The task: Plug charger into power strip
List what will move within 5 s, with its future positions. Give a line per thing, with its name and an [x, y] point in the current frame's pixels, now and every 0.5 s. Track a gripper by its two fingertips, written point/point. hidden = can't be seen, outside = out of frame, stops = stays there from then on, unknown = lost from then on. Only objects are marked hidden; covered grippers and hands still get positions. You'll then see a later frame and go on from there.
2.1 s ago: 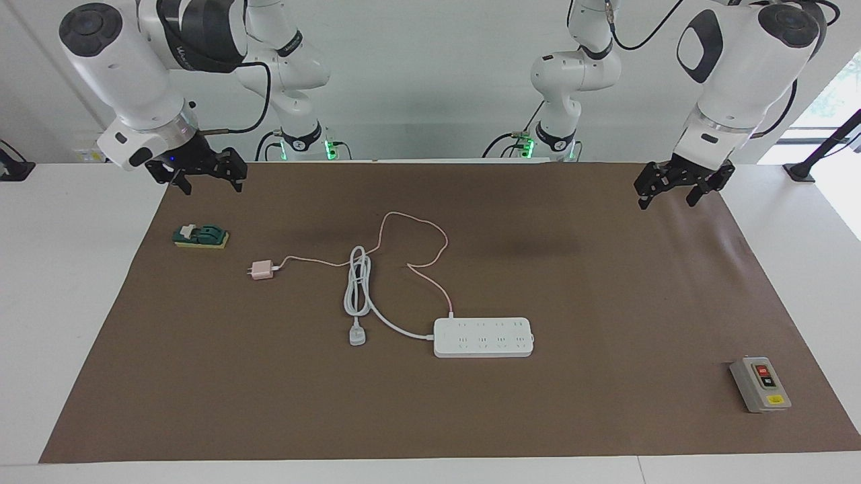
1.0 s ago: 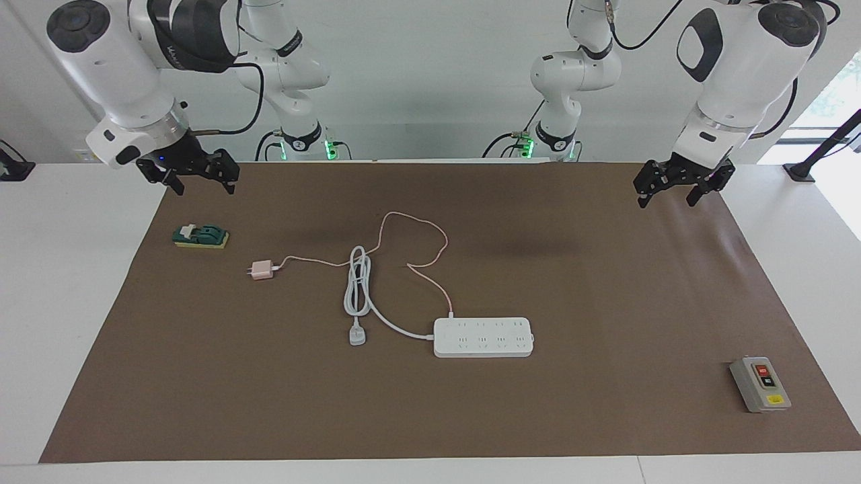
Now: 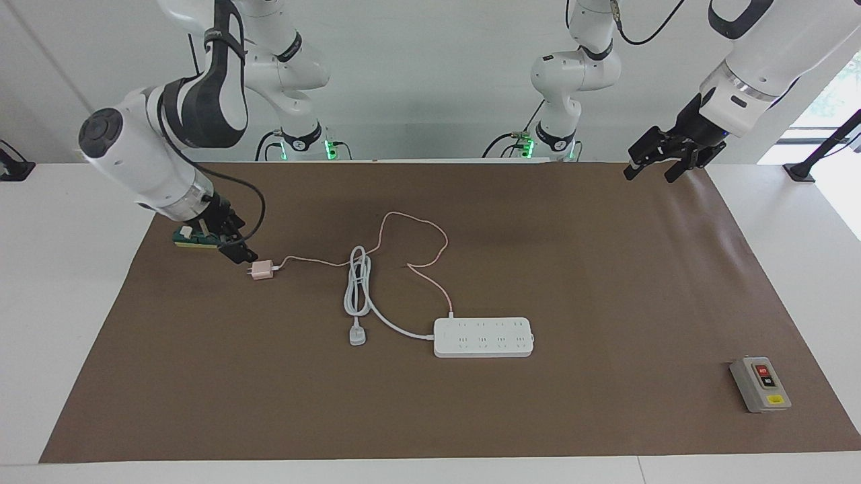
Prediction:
pink charger with cable: [262, 270] [262, 270] [262, 270] [262, 270] [262, 270] [266, 269] [285, 268] [329, 261] [383, 255] [415, 252] [426, 256]
robot's left gripper: [631, 176]/[669, 177] [583, 187]/[612, 198] [548, 187]/[561, 209] [514, 215]/[519, 238] [484, 225]/[480, 249] [467, 241]/[461, 261] [463, 256]/[459, 276] stops
robot's right gripper: [241, 227]/[253, 257] [248, 257]/[249, 288] [249, 256]/[250, 288] [258, 253]/[262, 282] [260, 255]/[262, 281] [264, 264]/[265, 278] [285, 265]/[284, 280] [335, 254]/[334, 271] [385, 250]/[383, 267] [420, 245]/[419, 262] [426, 251]/[425, 268]

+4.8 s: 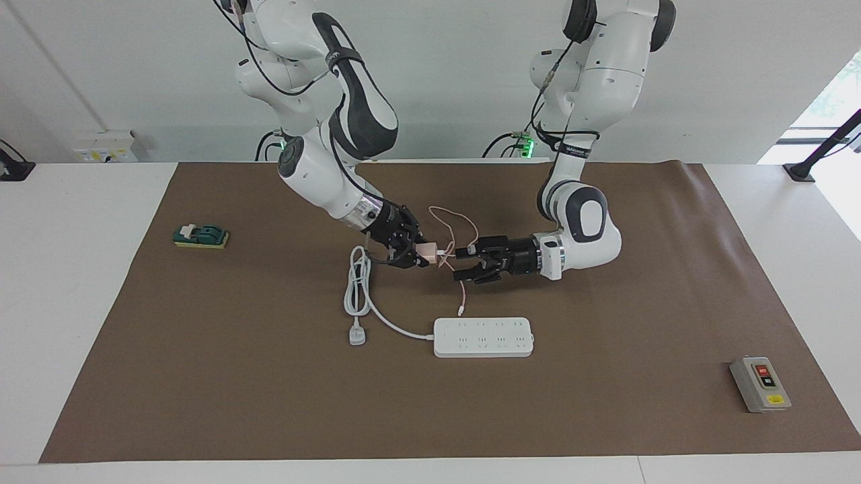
pink charger with cable: [426, 253] [429, 264] [439, 268] [445, 265] [445, 265] [445, 266] [445, 266] [456, 269] [505, 273] [561, 257] [601, 239]
robot's left gripper: [459, 256]/[456, 276] [459, 244]/[457, 265] [457, 249]/[457, 269] [455, 248]/[456, 268] [451, 249]/[453, 269] [448, 252]/[450, 268] [446, 259]/[447, 266] [459, 260]/[461, 268] [508, 263]/[511, 271] [560, 252]/[566, 256] [610, 226]/[620, 227]
robot's right gripper: [426, 247]/[425, 264] [426, 260]/[426, 277] [434, 263]/[435, 280] [441, 259]/[442, 276] [440, 259]/[442, 276] [440, 259]/[442, 276] [440, 260]/[441, 276] [435, 255]/[438, 284] [391, 242]/[400, 274] [290, 221]/[314, 245] [235, 189]/[273, 200]

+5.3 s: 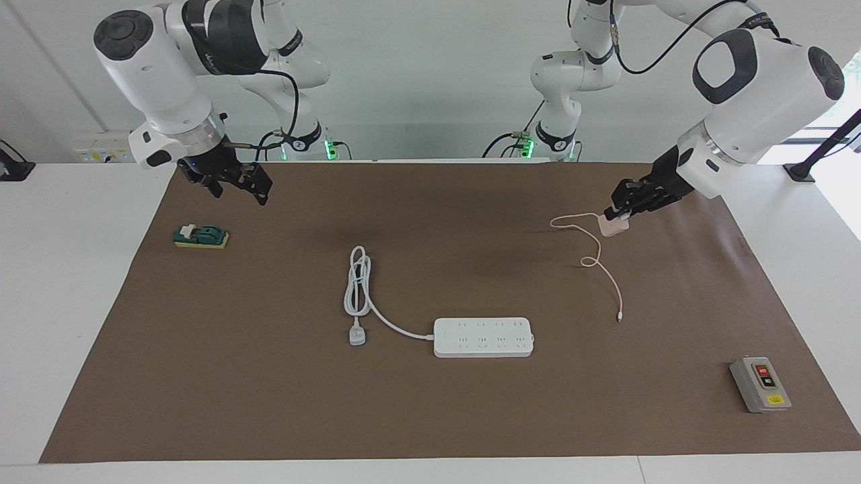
pink charger with cable: [613, 225] [627, 217] [615, 213] [584, 242] [551, 280] [531, 308] [530, 318] [529, 318] [525, 314] stops
robot's left gripper: [610, 216]/[620, 216] [624, 209]/[636, 209] [611, 207]/[622, 202] [580, 238]/[587, 229] [542, 284]/[542, 272] [527, 319]/[525, 307] [528, 325]/[526, 313] [528, 322]/[526, 310] [522, 320]/[520, 308] stops
robot's right gripper: [220, 195]/[262, 202] [208, 204]/[252, 209] [202, 202]/[247, 207] [178, 193]/[223, 198] stops

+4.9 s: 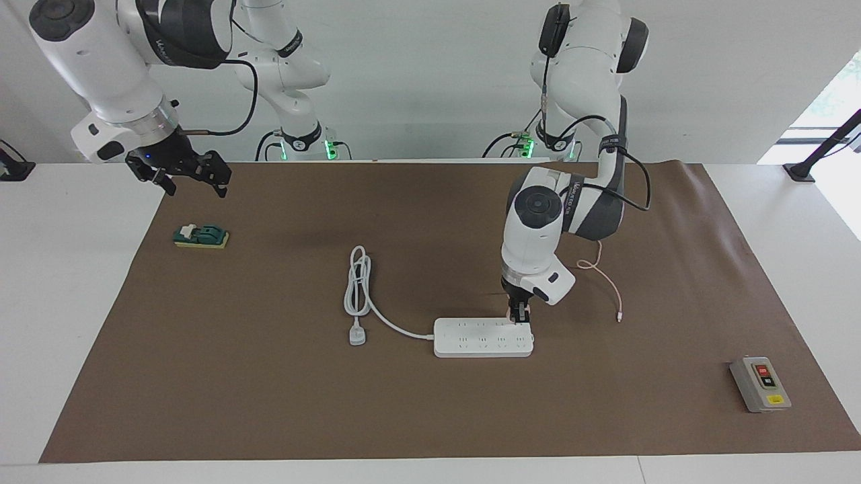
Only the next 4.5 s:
robot's left gripper: [516, 318]/[514, 306] [519, 323]/[517, 311] [518, 324]/[517, 312] [518, 324]/[516, 312] [517, 325]/[516, 313] [535, 325]/[535, 290] [599, 285]/[610, 249] [697, 232]/[726, 208] [692, 182]/[738, 173] [652, 177]/[696, 174]

